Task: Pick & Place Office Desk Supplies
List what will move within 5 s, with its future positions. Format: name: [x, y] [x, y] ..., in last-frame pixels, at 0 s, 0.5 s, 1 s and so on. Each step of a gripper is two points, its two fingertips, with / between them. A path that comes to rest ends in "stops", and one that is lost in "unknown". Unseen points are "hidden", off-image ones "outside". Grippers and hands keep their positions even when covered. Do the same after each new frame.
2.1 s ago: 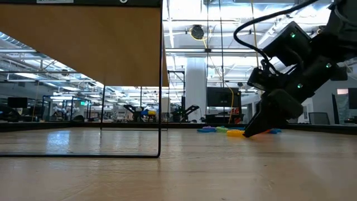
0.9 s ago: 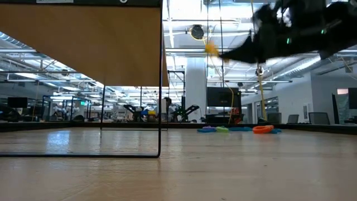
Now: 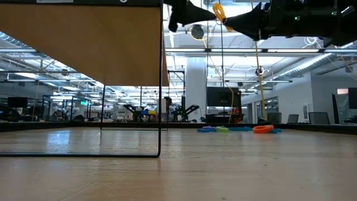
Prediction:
blue rubber band: [239, 129] [239, 129] [239, 129] [239, 129] [239, 129] [239, 129] [239, 129] [239, 129] [239, 129] [238, 129] [229, 108]
robot's left gripper: [216, 8]/outside [218, 14]/[225, 5] outside outside outside outside outside [107, 9]/outside [110, 20]/[110, 8] [111, 23]/[111, 11] [113, 23]/[115, 9]
robot's right gripper: [224, 22]/[224, 23] [224, 24]/[224, 24] [224, 22]/[224, 27] [224, 23]/[223, 29] [224, 23]/[223, 28] [224, 25]/[223, 30] [222, 63]/[225, 67] [232, 105]/[234, 105] [236, 129]/[237, 128] [244, 136]/[244, 136] [228, 109]/[228, 109]

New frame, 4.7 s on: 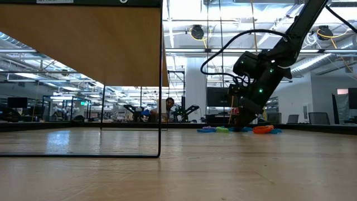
blue rubber band: [238, 129] [223, 93] [209, 45] [213, 6] [217, 3] [221, 1] hidden hidden hidden hidden hidden
robot's left gripper: [111, 24]/[112, 11] [117, 18]/[119, 3] [128, 8]/outside outside outside outside outside outside outside [134, 8]/[134, 7] [132, 16]/[135, 4]
robot's right gripper: [243, 135]/[243, 135] [222, 88]/[222, 88] [211, 37]/[211, 37] outside outside outside outside outside outside outside outside

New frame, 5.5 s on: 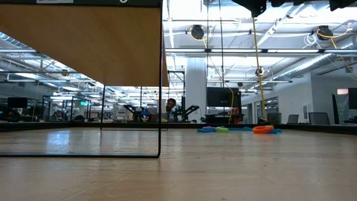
orange coil hair tie: [262, 130] [262, 130] [262, 130] [262, 130] [262, 130] [260, 130] [259, 131] [245, 109] [223, 73] hidden hidden
robot's left gripper: [127, 27]/[131, 11] [126, 23]/[132, 6] [129, 20]/outside outside [129, 20]/[132, 4] [130, 25]/[134, 10] [131, 27]/[135, 12] [131, 27]/[136, 12] [147, 13]/outside outside outside
robot's right gripper: outside outside outside [231, 28]/[232, 34] [245, 98]/[249, 96] [258, 133]/[261, 130] [263, 138]/[264, 137] [248, 123]/[248, 123] [222, 69]/[223, 69] [216, 19]/[216, 21] outside

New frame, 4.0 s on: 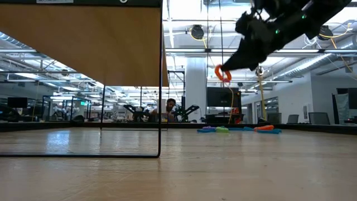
robot's left gripper: [147, 13]/outside outside outside outside outside outside outside outside outside outside outside
robot's right gripper: [222, 69]/[223, 69] [216, 19]/[216, 21] outside outside outside outside outside outside/[240, 11] stops

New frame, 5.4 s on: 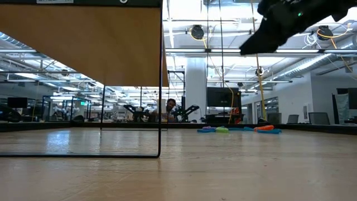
orange coil hair tie: [264, 128] [264, 128] [264, 128] [260, 124] [251, 114] [241, 104] [219, 70] [223, 31] [224, 7] hidden hidden
robot's left gripper: outside [101, 24]/[101, 10] [102, 24]/[102, 10] [102, 24]/[102, 9] [102, 24]/[102, 10] [102, 24]/[102, 9] [103, 23]/[103, 8] [103, 23]/[103, 7] [109, 10]/outside outside outside
robot's right gripper: [241, 48]/[242, 53] [241, 90]/[245, 90] [254, 124]/[261, 121] [257, 134]/[264, 132] [254, 130]/[255, 130] [239, 109]/[240, 109] [212, 66]/[212, 67] [217, 22]/[216, 23] outside outside outside

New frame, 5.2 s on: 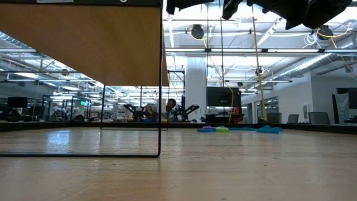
robot's right gripper: outside outside outside outside outside outside outside outside [239, 39]/[237, 47] [260, 105]/[266, 104] [271, 134]/[277, 134]

